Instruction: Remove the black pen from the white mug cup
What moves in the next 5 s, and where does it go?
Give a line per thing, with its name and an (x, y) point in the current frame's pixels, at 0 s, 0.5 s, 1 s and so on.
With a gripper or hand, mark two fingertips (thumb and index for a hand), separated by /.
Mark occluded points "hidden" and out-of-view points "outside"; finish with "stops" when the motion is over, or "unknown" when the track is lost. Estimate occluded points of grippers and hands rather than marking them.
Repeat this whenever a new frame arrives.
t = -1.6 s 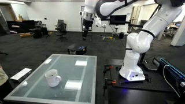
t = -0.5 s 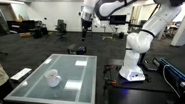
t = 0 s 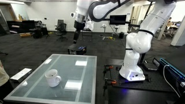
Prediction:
gripper: (76, 38)/(75, 43) (70, 42)/(65, 46) (65, 47)/(59, 50) (63, 53)/(56, 56) (63, 54)/(56, 58) (63, 55)/(56, 58) (63, 57)/(55, 61) (62, 62)/(52, 65) (60, 64)/(50, 69) (58, 66)/(48, 71) (53, 69)/(49, 71)

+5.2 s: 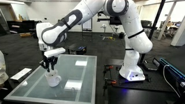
black pen: (51, 80) (51, 80) (51, 80) (51, 80) (51, 80) (52, 80) (52, 80) (51, 79) (50, 77) (50, 73) (52, 68)
human hand: (4, 86)/(2, 89) (4, 86)/(2, 89) (3, 86)/(1, 89) (4, 86)/(2, 89) (4, 86)/(2, 89) (4, 86)/(2, 89) (5, 86)/(3, 89) (5, 86)/(3, 89) (5, 86)/(4, 89) (14, 84)/(11, 88) (13, 87)/(11, 91)
gripper: (53, 70)/(49, 72) (52, 71)/(49, 73) (53, 72)/(49, 75) (53, 73)/(50, 75) (55, 74)/(51, 76) (54, 74)/(52, 76) (53, 75)/(52, 76) (53, 75)/(52, 75) (51, 73)/(50, 73) (50, 70)/(49, 70) (52, 64)/(51, 65)

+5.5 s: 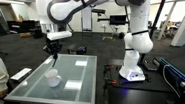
black pen: (55, 62) (62, 59) (69, 55) (74, 53) (75, 54) (75, 56) (75, 57) (75, 61) (73, 67) stops
human hand: (7, 92)/(5, 97) (8, 89)/(6, 93) (10, 86)/(7, 89) (10, 83)/(8, 87) (11, 84)/(8, 88) (11, 83)/(8, 87) (10, 83)/(8, 86) (9, 84)/(7, 87) stops
gripper: (56, 58)/(55, 59) (62, 52)/(61, 52) (70, 48)/(69, 48) (75, 49)/(74, 49) (76, 51)/(75, 51) (76, 55)/(75, 55) (76, 58)/(75, 58) (75, 60)/(74, 61) (75, 59)/(69, 61) (74, 55)/(65, 57) (75, 52)/(66, 54)

